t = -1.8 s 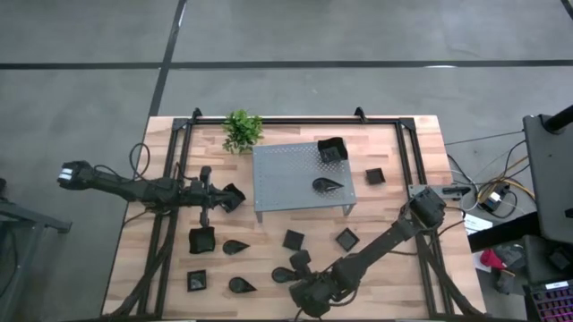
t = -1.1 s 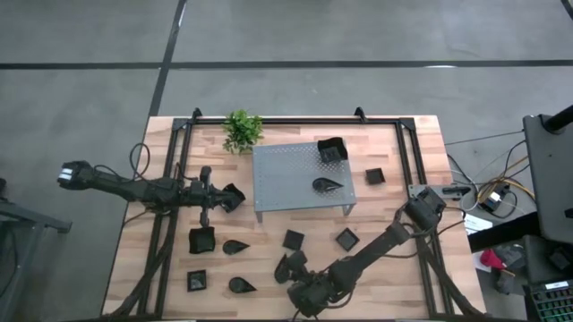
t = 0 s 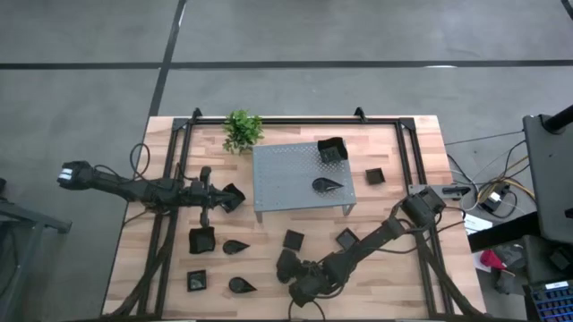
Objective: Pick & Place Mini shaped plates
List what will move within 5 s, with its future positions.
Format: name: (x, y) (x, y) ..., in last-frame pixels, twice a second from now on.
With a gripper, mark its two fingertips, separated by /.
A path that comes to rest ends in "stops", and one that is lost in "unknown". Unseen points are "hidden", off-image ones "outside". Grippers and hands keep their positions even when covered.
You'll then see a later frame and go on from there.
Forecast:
black teardrop plate: (285, 270) (284, 270) (283, 271) (283, 271) (283, 271) (282, 270) (281, 268) (281, 264) (289, 246) (305, 213) (320, 193)
robot's right gripper: (290, 270)/(287, 268) (292, 268)/(289, 267) (290, 271)/(287, 270) (285, 275)/(282, 273) (291, 264)/(288, 263) (289, 272)/(286, 272) (287, 273)/(286, 273) (283, 271)/(283, 271) (293, 254)/(293, 254) (304, 213)/(304, 213) (307, 203)/(307, 203)

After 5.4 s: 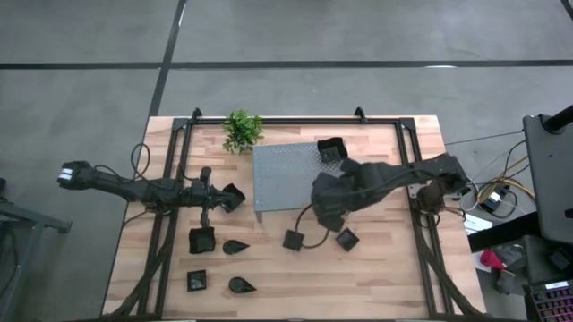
black teardrop plate: (328, 185) (327, 181) (325, 178) (325, 178) (325, 178) (325, 177) (325, 185) (329, 216) (330, 241) (326, 248) (323, 259)
robot's left gripper: (234, 198)/(234, 198) (234, 198)/(234, 198) (234, 198)/(234, 199) (234, 198)/(234, 199) (234, 198)/(234, 199) (234, 198)/(234, 199) (234, 199)/(234, 199) (234, 199)/(234, 199) (234, 199)/(234, 199) (232, 184)/(232, 184) (225, 211)/(225, 211)
robot's right gripper: (332, 195)/(332, 195) (333, 185)/(333, 185) (324, 185)/(324, 185) (319, 185)/(319, 185) (320, 182)/(320, 182) (322, 182)/(322, 182) (324, 195)/(324, 195) (335, 221)/(335, 221) (337, 247)/(337, 247) (333, 253)/(333, 253) (330, 262)/(330, 262)

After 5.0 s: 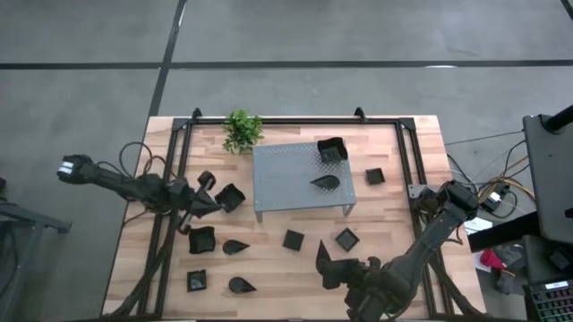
black teardrop plate: (323, 259) (325, 267) (325, 277) (321, 287) (318, 291) (315, 290) (312, 280) (310, 269) (310, 252) (321, 209) (328, 178)
robot's left gripper: (225, 211)/(225, 211) (249, 220)/(247, 226) (292, 263)/(288, 271) (310, 278)/(305, 286) (311, 288)/(307, 296) (312, 290)/(307, 297) (309, 295)/(308, 296) (308, 297)/(308, 297) (312, 255)/(312, 255) (325, 211)/(325, 211) (324, 183)/(324, 183)
robot's right gripper: (330, 262)/(330, 262) (335, 273)/(335, 273) (335, 281)/(335, 281) (332, 293)/(332, 293) (329, 297)/(329, 297) (324, 297)/(324, 297) (322, 294)/(322, 294) (316, 280)/(315, 279) (341, 265)/(340, 263) (362, 286)/(362, 284) (364, 281)/(364, 279)

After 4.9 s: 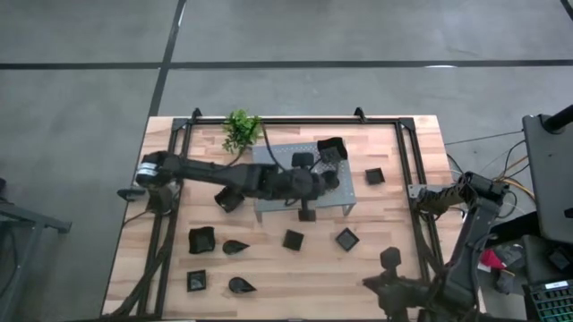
robot's left gripper: (327, 186)/(327, 186) (331, 179)/(331, 179) (334, 174)/(334, 174) (330, 180)/(330, 180) (327, 180)/(327, 180) (330, 177)/(330, 183) (328, 177)/(328, 184) (326, 168)/(326, 175) (334, 171)/(332, 178) (339, 166)/(338, 173) (337, 171)/(336, 178)
robot's right gripper: (364, 282)/(364, 280) (364, 280)/(364, 278) (364, 277)/(364, 276) (365, 278)/(365, 277) (365, 278)/(365, 277) (365, 278)/(365, 277) (365, 279)/(365, 277) (365, 279)/(365, 277) (367, 279)/(367, 278) (375, 269)/(375, 267) (379, 270)/(379, 268)

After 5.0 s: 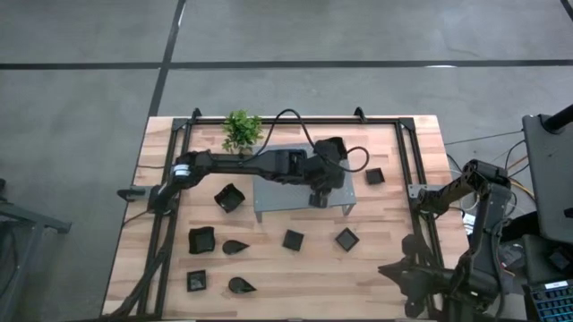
robot's left gripper: (337, 171)/(336, 178) (335, 173)/(333, 180) (333, 173)/(331, 179) (331, 171)/(330, 173) (329, 174)/(329, 174) (327, 177)/(327, 177) (325, 174)/(325, 174) (324, 194)/(324, 194) (327, 196)/(327, 196) (327, 195)/(327, 195) (328, 190)/(327, 196)

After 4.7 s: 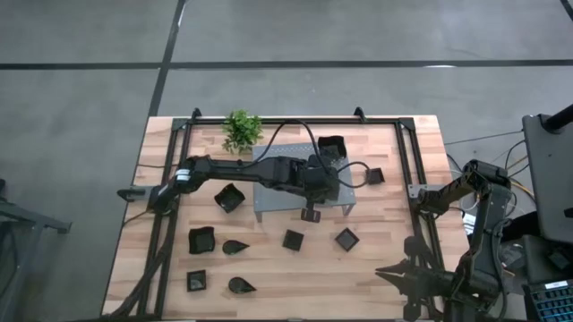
small black square plate: (347, 240) (347, 240) (347, 240) (347, 240) (347, 240) (347, 240) (348, 240) (342, 245) (327, 249) (299, 220) (290, 185)
robot's left gripper: (327, 192)/(327, 193) (329, 190)/(328, 198) (330, 223)/(328, 230) (323, 235)/(322, 240) (298, 229)/(297, 235) (283, 222)/(281, 228) (282, 222)/(281, 228) (282, 222)/(281, 228) (282, 223)/(281, 228) (272, 233)/(269, 239) (268, 235)/(265, 241)
robot's right gripper: (376, 272)/(376, 270) (376, 273)/(376, 271) (367, 270)/(367, 268) (365, 265)/(365, 264) (355, 258)/(355, 257) (354, 255)/(353, 248) (353, 251)/(351, 245) (351, 247)/(351, 246) (329, 258)/(329, 258) (300, 227)/(300, 227) (291, 189)/(291, 189)

